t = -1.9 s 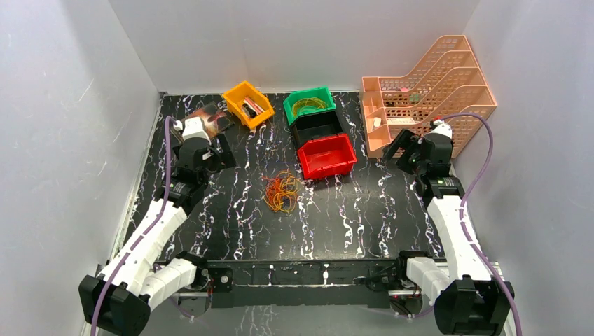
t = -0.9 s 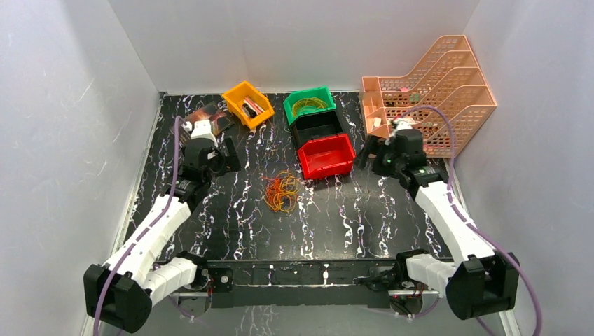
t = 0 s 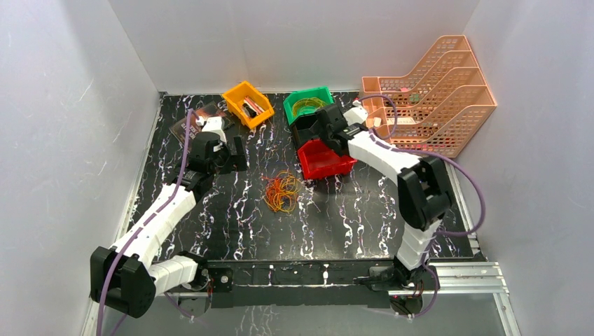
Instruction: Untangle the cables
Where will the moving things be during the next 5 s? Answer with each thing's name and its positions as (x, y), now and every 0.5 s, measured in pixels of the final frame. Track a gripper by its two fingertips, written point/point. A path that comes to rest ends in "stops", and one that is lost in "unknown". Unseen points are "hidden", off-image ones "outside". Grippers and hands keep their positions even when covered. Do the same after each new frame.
green bin: (309, 104) (309, 104) (305, 105) (296, 114) (279, 130) (264, 141) (258, 143) stops
black bin: (317, 128) (317, 128) (315, 130) (314, 137) (306, 144) (296, 147) (292, 144) stops
coiled yellow cable: (309, 106) (309, 106) (304, 107) (296, 116) (278, 132) (264, 143) (258, 145) stops
robot's left gripper: (217, 160)/(245, 157) (217, 160)/(244, 158) (216, 160)/(243, 157) (216, 161)/(243, 157) (215, 161)/(242, 157) (216, 161)/(243, 158) (216, 162)/(243, 158) (223, 155)/(249, 152) (230, 154)/(255, 153) stops
robot's right gripper: (319, 130)/(336, 145) (316, 131)/(331, 145) (318, 137)/(329, 146) (323, 140)/(331, 145) (320, 148)/(329, 149) (306, 151)/(317, 149) (301, 153)/(319, 147) (306, 149)/(322, 140) (294, 166)/(303, 156) (284, 166)/(291, 158) (282, 165)/(282, 165)

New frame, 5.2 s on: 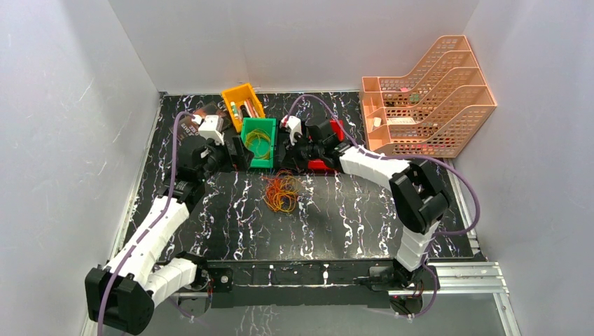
orange and yellow cable tangle: (281, 192) (279, 197) (279, 198) (281, 198) (282, 198) (284, 199) (284, 200) (285, 202) (286, 203) (289, 205) (293, 206)
thin purple cable: (283, 190) (283, 184) (286, 178) (287, 177) (288, 177) (290, 177) (290, 175) (290, 169) (290, 155) (298, 127) (313, 102)
robot's left gripper: (228, 152)/(253, 153) (245, 147)/(266, 155) (269, 145)/(284, 158) (278, 143)/(293, 155) (292, 140)/(303, 156) (296, 144)/(305, 162) (303, 151)/(311, 164) (303, 167)/(309, 173) (298, 177)/(306, 182) (295, 184)/(304, 188) (294, 189)/(304, 193)
robot's right gripper: (280, 164)/(280, 164) (284, 152)/(284, 152) (289, 140)/(289, 140) (288, 139)/(288, 139) (291, 138)/(291, 138) (296, 140)/(296, 140) (286, 134)/(286, 134) (283, 126)/(283, 126) (282, 110)/(282, 110) (309, 72)/(309, 72) (332, 46)/(332, 46)

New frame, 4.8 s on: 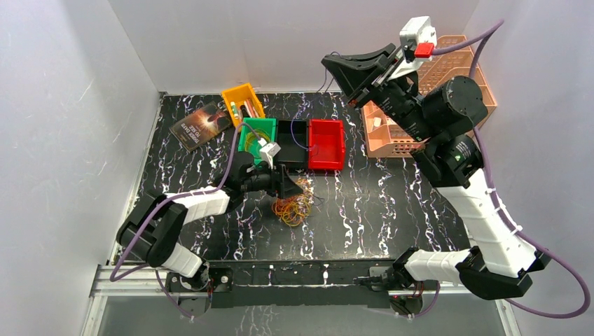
thin purple cable: (307, 111) (319, 92) (323, 87) (325, 84) (326, 84) (328, 84) (349, 67) (373, 73) (348, 81) (320, 92) (319, 97)
robot's left gripper: (294, 187)/(303, 191) (295, 192)/(305, 195) (295, 193)/(305, 197) (292, 165)/(308, 175) (309, 163)/(322, 172) (328, 181)/(336, 186) (329, 202)/(334, 205) (319, 205)/(325, 208) (294, 190)/(312, 197) (284, 182)/(305, 190) (274, 184)/(298, 192)
robot's right gripper: (325, 56)/(325, 56) (342, 33)/(342, 33) (347, 12)/(347, 12) (341, 23)/(341, 23) (346, 24)/(346, 24) (349, 24)/(349, 24) (389, 1)/(389, 1) outside (364, 19)/(364, 19) (331, 38)/(331, 38) (327, 34)/(327, 34)

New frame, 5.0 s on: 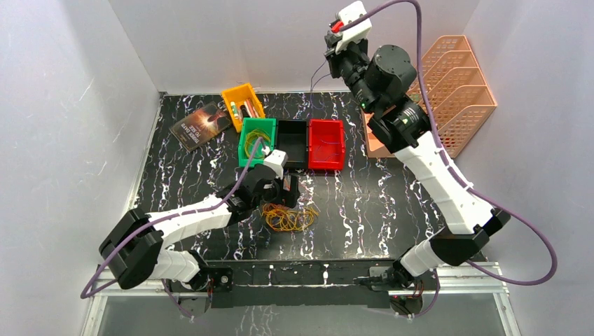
thin purple cable: (318, 97) (322, 100) (321, 102) (317, 103) (320, 113) (325, 126) (327, 137) (325, 144) (323, 149) stops
robot's right gripper: (327, 35)/(327, 35) (336, 32)/(336, 32) (337, 41)/(337, 41) (321, 49)/(321, 49) (324, 69)/(324, 69) (331, 87)/(331, 87) (338, 101)/(338, 101) (335, 115)/(335, 115) (325, 135)/(325, 135) (323, 141)/(324, 140) (325, 136)/(333, 134)

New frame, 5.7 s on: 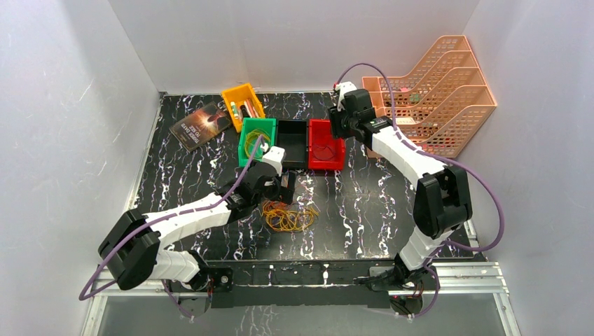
robot's right gripper: (332, 131)/(342, 129) (337, 136)/(343, 134) (333, 139)/(333, 139) (323, 154)/(323, 154) (322, 155)/(322, 155) (323, 152)/(328, 150) (324, 140)/(340, 134) (331, 137)/(349, 133) (339, 135)/(347, 134) (336, 134)/(336, 134) (332, 126)/(332, 126)

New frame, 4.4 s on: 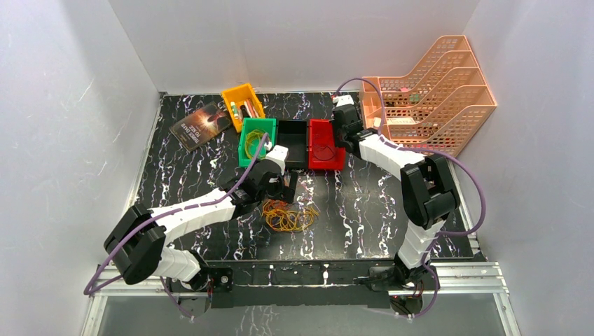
robot's right gripper: (341, 138)/(341, 138) (330, 127)/(330, 127) (331, 123)/(334, 120) (341, 120)/(351, 120) (339, 124)/(348, 125) (335, 125)/(335, 125) (326, 123)/(326, 123) (325, 147)/(325, 147) (314, 155)/(314, 155) (316, 155)/(316, 155) (315, 154)/(317, 147)

